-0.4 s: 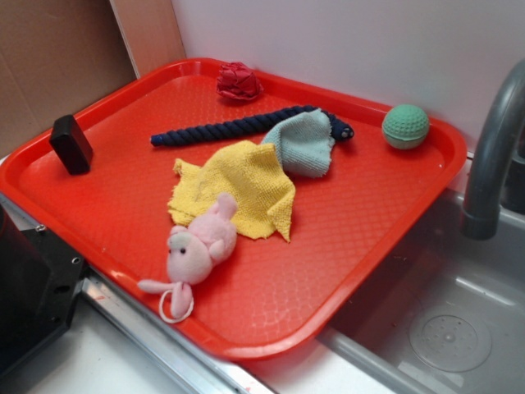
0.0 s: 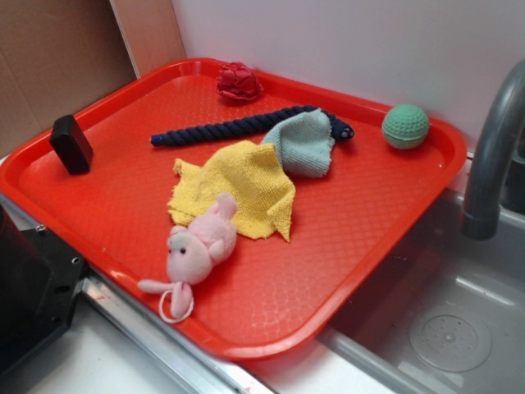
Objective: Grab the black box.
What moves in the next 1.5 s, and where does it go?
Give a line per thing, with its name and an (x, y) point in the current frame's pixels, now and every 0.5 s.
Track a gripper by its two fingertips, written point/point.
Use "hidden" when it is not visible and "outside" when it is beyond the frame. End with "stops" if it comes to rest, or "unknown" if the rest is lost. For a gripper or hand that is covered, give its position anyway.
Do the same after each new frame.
black robot gripper: outside (0, 107)/(49, 98) (25, 126)/(78, 120) (51, 146)/(101, 142)

